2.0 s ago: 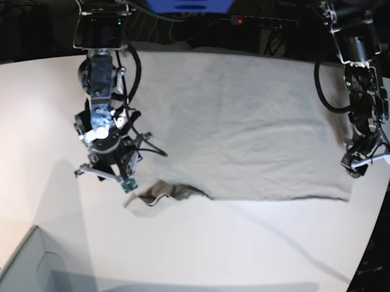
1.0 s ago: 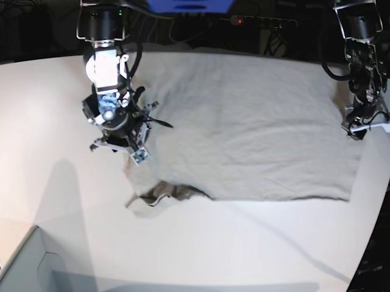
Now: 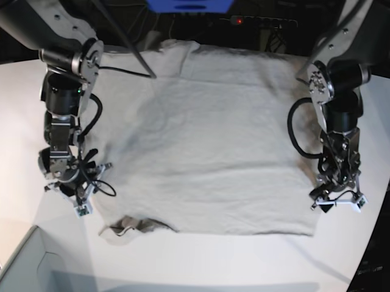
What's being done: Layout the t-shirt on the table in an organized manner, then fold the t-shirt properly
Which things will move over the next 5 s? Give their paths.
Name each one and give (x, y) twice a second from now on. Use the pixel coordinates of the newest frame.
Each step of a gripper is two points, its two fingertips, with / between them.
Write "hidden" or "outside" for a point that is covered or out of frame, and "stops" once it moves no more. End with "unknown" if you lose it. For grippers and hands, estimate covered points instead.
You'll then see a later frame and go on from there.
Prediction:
grey t-shirt: (208, 141) (208, 141) (208, 145) (202, 156) stops
robot's left gripper: (341, 186)/(326, 202) (339, 146)/(323, 162) (338, 127)/(324, 142) (331, 152)/(315, 167) (350, 135)/(334, 150) (358, 104)/(343, 120) (347, 94)/(336, 105) (344, 99)/(344, 100) (342, 96)/(342, 96) (342, 94)/(342, 95) (342, 92)/(342, 92)
robot's right gripper: (94, 188)/(84, 192) (96, 154)/(85, 157) (108, 139)/(97, 142) (105, 163)/(95, 166) (96, 142)/(85, 146) (99, 102)/(88, 106) (103, 86)/(92, 89) (104, 75)/(92, 78) (89, 76)/(72, 78) (98, 69)/(82, 70) (88, 69)/(87, 69)

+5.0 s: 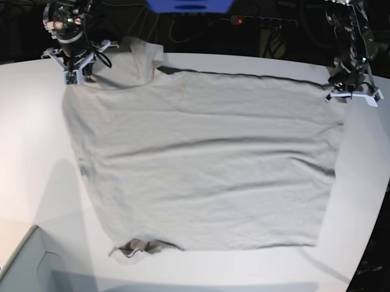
grey t-shirt: (202, 153) (202, 150) (203, 153) (204, 171) (207, 180) (209, 183) stops
robot's left gripper: (342, 92)/(342, 92) (347, 85)/(347, 85) (355, 108)/(355, 108) (359, 138)/(358, 138) (355, 148)/(354, 148) (353, 162)/(353, 163) (354, 164)/(353, 165) (355, 176)/(355, 176) (358, 175)/(353, 186) (356, 139)/(347, 158) (348, 142)/(342, 155)
robot's right gripper: (88, 69)/(87, 69) (76, 79)/(75, 79) (82, 105)/(81, 105) (78, 151)/(77, 151) (90, 175)/(90, 175) (93, 168)/(92, 168) (91, 169)/(90, 169) (88, 172)/(88, 172) (92, 175)/(83, 176) (85, 146)/(69, 150) (75, 119)/(60, 120)

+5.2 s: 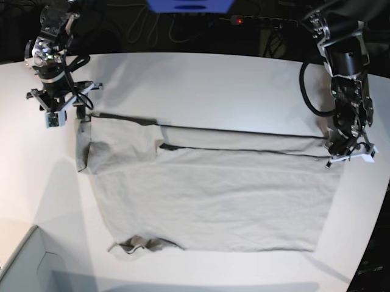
grey t-shirt: (208, 185) (209, 185) (210, 185) (211, 184) (212, 183) (218, 181) (225, 179) (227, 177) stops
robot's left gripper: (339, 150)/(336, 154) (337, 150)/(337, 151) (338, 150)/(337, 151) (341, 151)/(340, 151) (346, 152)/(346, 153) (357, 156)/(357, 157) (359, 150)/(359, 150) (359, 138)/(358, 139) stops
robot's right gripper: (83, 117)/(67, 118) (89, 120)/(68, 121) (87, 123)/(66, 123) (78, 123)/(70, 123) (69, 123)/(68, 123) (62, 137)/(62, 137) (75, 122)/(74, 122) (93, 127)/(78, 127) (113, 109)/(98, 111) (123, 111)/(108, 113) (129, 109)/(118, 110)

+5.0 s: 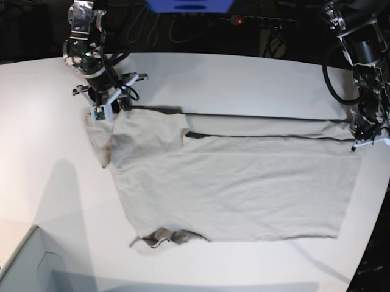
robot's left gripper: (358, 135)/(358, 136) (358, 135)/(358, 136) (358, 132)/(357, 132) (357, 130)/(357, 131) (358, 131)/(357, 131) (358, 136)/(358, 136) (359, 136)/(358, 137) (369, 148)/(368, 149) stops
robot's right gripper: (128, 109)/(119, 110) (116, 148)/(115, 149) (154, 224)/(153, 224) (143, 208)/(129, 211) (103, 152)/(87, 156) (101, 148)/(86, 152) (94, 144)/(93, 144) (84, 150)/(83, 150) (95, 126)/(94, 127) (127, 101)/(103, 109) (116, 111)/(92, 115)

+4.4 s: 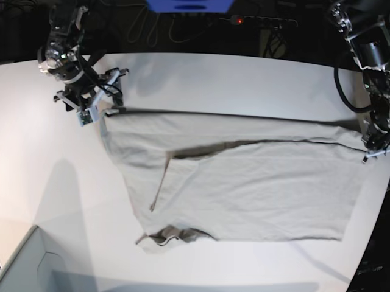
grey t-shirt: (232, 177) (232, 177) (231, 177) (230, 179) (229, 183) (229, 178) (229, 173) (230, 169) (230, 168) (229, 160) (225, 182)
robot's left gripper: (371, 148)/(371, 148) (371, 148)/(371, 148) (370, 148)/(370, 148) (371, 147)/(370, 148) (370, 147)/(370, 147) (367, 138)/(367, 138) (367, 136)/(367, 136) (368, 134)/(367, 135) (367, 129)/(367, 130) (362, 119)/(362, 119) (365, 158)/(364, 159)
robot's right gripper: (121, 104)/(99, 111) (118, 109)/(94, 113) (108, 113)/(102, 114) (88, 132)/(86, 132) (76, 136)/(75, 137) (77, 115)/(76, 115) (71, 110)/(57, 110) (109, 130)/(92, 133) (100, 118)/(84, 119) (93, 107)/(90, 107) (77, 150)/(75, 151)

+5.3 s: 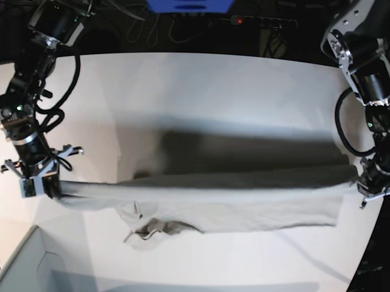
grey t-shirt: (217, 199) (212, 167) (212, 136) (209, 130) (209, 130) (209, 130) (209, 130) (209, 130) (211, 130) (212, 130) (208, 135)
robot's left gripper: (365, 189)/(364, 190) (356, 145)/(356, 145) (354, 105)/(354, 105) (354, 101)/(354, 102) (362, 107)/(357, 119) (379, 151)/(375, 165) (358, 178)/(343, 193) (351, 177)/(333, 187) (342, 169)/(338, 171) (340, 171)/(339, 171) (336, 183)/(336, 183)
robot's right gripper: (59, 193)/(56, 193) (70, 130)/(67, 130) (62, 85)/(60, 85) (63, 72)/(61, 72) (64, 75)/(55, 76) (43, 109)/(33, 108) (86, 186)/(67, 188) (118, 183)/(99, 186) (116, 175)/(98, 177) (114, 179)/(114, 179) (47, 200)/(47, 200)

